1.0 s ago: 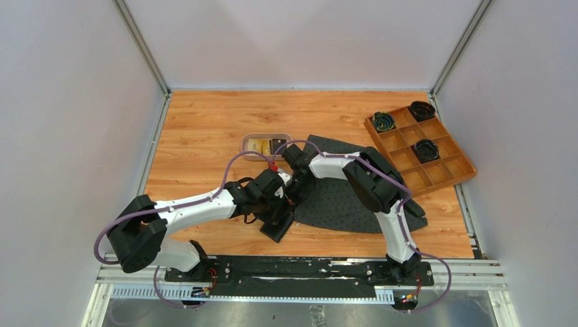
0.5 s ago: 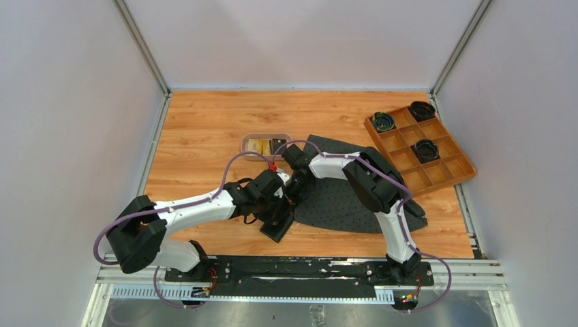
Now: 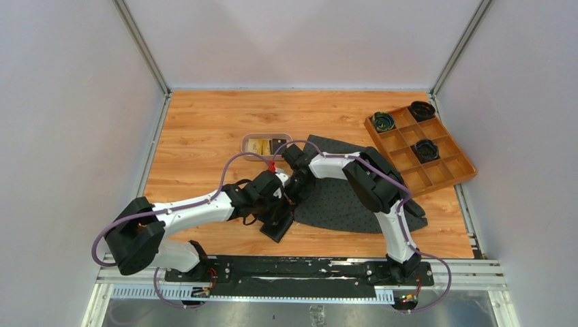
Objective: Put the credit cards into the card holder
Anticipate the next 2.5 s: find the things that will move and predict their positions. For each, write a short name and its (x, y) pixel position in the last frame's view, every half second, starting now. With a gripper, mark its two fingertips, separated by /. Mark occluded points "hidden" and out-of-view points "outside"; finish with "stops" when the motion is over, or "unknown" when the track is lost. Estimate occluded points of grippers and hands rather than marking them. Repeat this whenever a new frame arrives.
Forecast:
black card holder: (278, 223) (279, 222) (279, 217) (280, 210) stops
robot's left gripper: (275, 219)/(276, 220) (275, 219)/(277, 220) (268, 191)/(284, 199) (249, 171)/(272, 183) (219, 149)/(242, 152) (211, 141)/(236, 146)
robot's right gripper: (277, 220)/(277, 220) (277, 220)/(277, 220) (279, 207)/(283, 203) (300, 187)/(302, 176) (359, 137)/(383, 113) (358, 137)/(382, 119)

